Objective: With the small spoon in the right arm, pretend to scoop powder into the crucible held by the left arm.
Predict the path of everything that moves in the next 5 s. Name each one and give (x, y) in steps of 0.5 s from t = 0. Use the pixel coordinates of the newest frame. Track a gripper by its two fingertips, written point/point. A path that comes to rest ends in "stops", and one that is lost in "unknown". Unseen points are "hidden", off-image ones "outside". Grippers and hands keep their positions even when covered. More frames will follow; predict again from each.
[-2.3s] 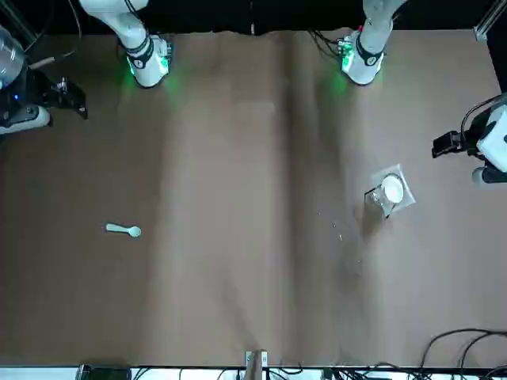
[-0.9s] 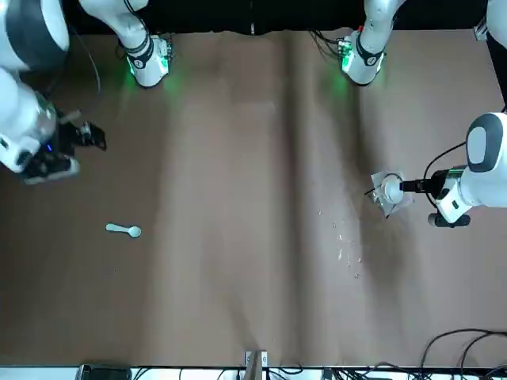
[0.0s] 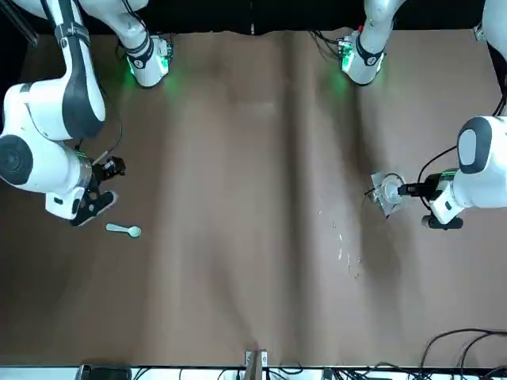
white crucible: (392, 189) (392, 189) (391, 191) (389, 195) (391, 192) (389, 190) (349, 196) (329, 198) (317, 200) stops
left gripper: (123, 176)/(125, 169) (116, 172)/(118, 164) (100, 181)/(102, 170) (105, 210)/(107, 198) (105, 231)/(107, 220) (100, 238)/(104, 226) (109, 238)/(112, 226) stops
right gripper: (398, 188)/(399, 192) (393, 192)/(395, 196) (393, 192)/(395, 196) (394, 193)/(396, 197) (395, 190)/(398, 194) (393, 186)/(395, 190) (352, 192)/(354, 196) (332, 195)/(335, 198) (321, 196)/(323, 200) stops

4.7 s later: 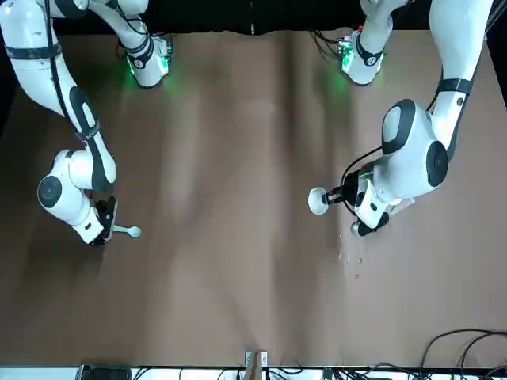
small mint-green spoon: (124, 230) (124, 230) (124, 230) (126, 231) (128, 228) (136, 216) (167, 197) (206, 184) (235, 179) (243, 176) (257, 177)
left gripper: (109, 234)/(112, 223) (109, 234)/(112, 223) (110, 234)/(112, 224) (111, 233)/(112, 228) (114, 229)/(115, 224) (122, 213)/(124, 209) (153, 189)/(156, 185) (194, 172)/(197, 169) (227, 164)/(231, 162) (237, 162)/(241, 160) (251, 163)/(255, 161)

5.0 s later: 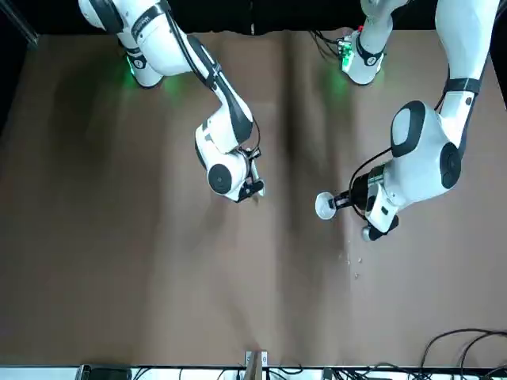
small mint-green spoon: (257, 177) (262, 186) (254, 196) (249, 198) (247, 188) (245, 175) (254, 163) (261, 168) (270, 177) (274, 179) (277, 181)
white crucible: (326, 206) (326, 206) (326, 206) (322, 204) (305, 203) (286, 202) (278, 199) stops
left gripper: (251, 163)/(255, 161) (257, 171)/(261, 170) (250, 180)/(254, 179) (243, 181)/(247, 180) (240, 170)/(244, 169) (239, 156)/(243, 155) (248, 144)/(252, 142) (254, 148)/(258, 147) (264, 152)/(268, 150) (270, 153)/(273, 150) (276, 154)/(278, 150)
right gripper: (329, 202)/(331, 206) (329, 202)/(331, 206) (329, 202)/(331, 206) (325, 200)/(327, 204) (308, 198)/(311, 202) (289, 197)/(291, 201) (282, 194)/(284, 198) stops

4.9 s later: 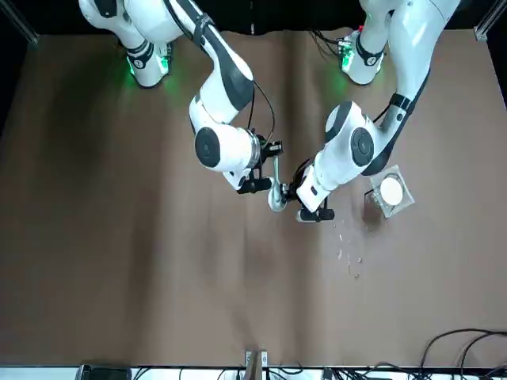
small mint-green spoon: (276, 181) (277, 181) (278, 181) (279, 182) (283, 185) (270, 187) (253, 191) (209, 205) (166, 219) (134, 228) (111, 235)
white crucible: (278, 199) (279, 200) (280, 202) (282, 203) (287, 206) (302, 212) (321, 217) (356, 208) (387, 200) (389, 194) (391, 190)
left gripper: (276, 154)/(278, 150) (278, 155)/(280, 151) (280, 156)/(281, 152) (283, 158)/(284, 154) (287, 163)/(287, 158) (274, 166)/(274, 161) (256, 171)/(256, 166) (208, 185)/(207, 180) (162, 200)/(161, 195) (124, 216)/(126, 211) (98, 228)/(101, 224)
right gripper: (281, 193)/(284, 197) (282, 194)/(285, 198) (283, 195)/(286, 199) (285, 197)/(287, 201) (290, 200)/(292, 204) (306, 208)/(308, 211) (324, 213)/(326, 216) (359, 205)/(362, 208) (390, 198)/(393, 201) (394, 192)/(396, 195) (396, 187)/(397, 191)

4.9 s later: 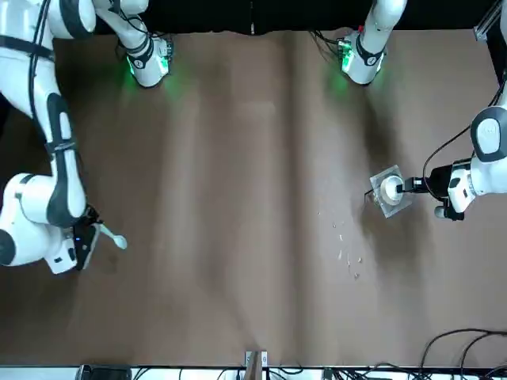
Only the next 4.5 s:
small mint-green spoon: (110, 235) (114, 234) (119, 233) stops
left gripper: (97, 227)/(100, 223) (101, 228)/(104, 224) (106, 230)/(109, 226) (108, 229)/(110, 224) (107, 231)/(111, 221) (105, 211)/(109, 201) (103, 177)/(107, 170) (101, 152)/(104, 148) (94, 141)/(97, 137) (92, 135)/(95, 131)
right gripper: (396, 188)/(398, 191) (395, 186)/(396, 190) (394, 185)/(395, 189) (407, 192)/(407, 196) (386, 202)/(386, 209) (390, 196)/(393, 204) (406, 169)/(408, 176) (411, 156)/(412, 162) stops

